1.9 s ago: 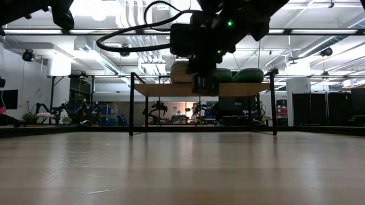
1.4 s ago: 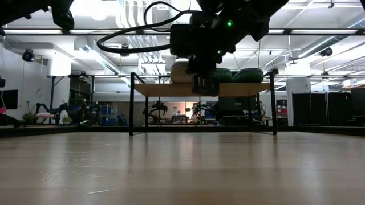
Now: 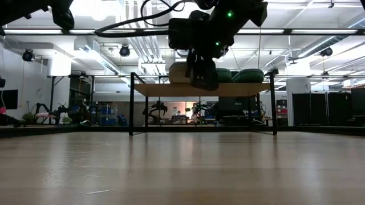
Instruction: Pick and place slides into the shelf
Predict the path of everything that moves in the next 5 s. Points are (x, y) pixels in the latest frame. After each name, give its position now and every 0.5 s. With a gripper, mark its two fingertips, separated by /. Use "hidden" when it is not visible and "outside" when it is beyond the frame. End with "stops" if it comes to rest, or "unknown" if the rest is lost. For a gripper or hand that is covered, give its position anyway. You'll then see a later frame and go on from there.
robot's right gripper: (187, 74)/(187, 63) (187, 72)/(187, 59) (188, 67)/(188, 55) (195, 64)/(195, 51) (199, 63)/(199, 50) (198, 34)/(200, 28) (203, 10)/(205, 13) outside outside outside outside

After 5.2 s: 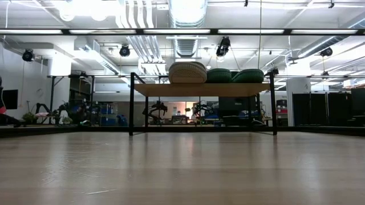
robot's left gripper: outside outside (81, 22)/(78, 7) (46, 15)/outside outside outside outside outside outside outside outside

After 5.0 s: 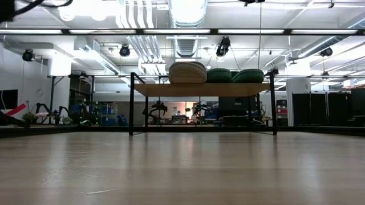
white slide sandal: hidden hidden hidden (37, 12) (64, 10) (83, 11) (88, 11) stops
robot's right gripper: outside outside outside (160, 18)/(154, 7) outside outside outside outside outside outside outside

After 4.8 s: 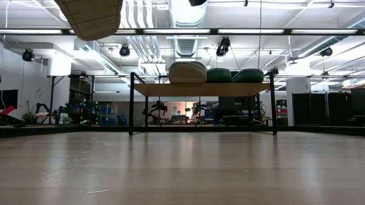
white slide sandal: (90, 12) (91, 11) (104, 10) (118, 15) (131, 20) (135, 26) (144, 22) (150, 18) (149, 19) stops
robot's left gripper: outside outside outside outside (101, 8)/(96, 2) (102, 13)/(100, 16) (105, 8)/(103, 14) outside/(108, 6) outside/(117, 4) outside outside/(126, 1)

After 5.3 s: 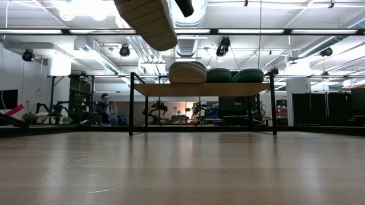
white slide sandal: (146, 19) (145, 19) (142, 19) (144, 23) (147, 31) (150, 44) (152, 55) (151, 61) (149, 66) (150, 69) (151, 71)
robot's left gripper: outside outside outside/(129, 0) (135, 15)/(135, 16) (138, 25)/(138, 26) (143, 37)/(143, 38) (144, 45)/(144, 46) (145, 58)/(145, 59) (142, 61)/(142, 62) (145, 65)/(145, 65) (147, 68)/(146, 73)

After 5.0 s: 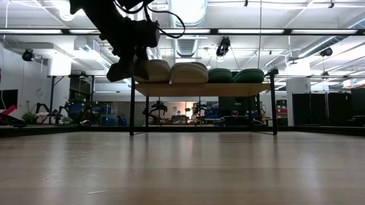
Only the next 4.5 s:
robot's left gripper: (147, 68)/(146, 73) (142, 67)/(138, 76) (140, 9)/(136, 5) outside (102, 11)/(102, 11) (85, 33)/(85, 33) (82, 48)/(82, 48) (83, 51)/(83, 51) (83, 47)/(83, 47) (84, 47)/(84, 47)
robot's right gripper: outside outside outside outside outside outside outside outside outside (240, 24)/(239, 25)

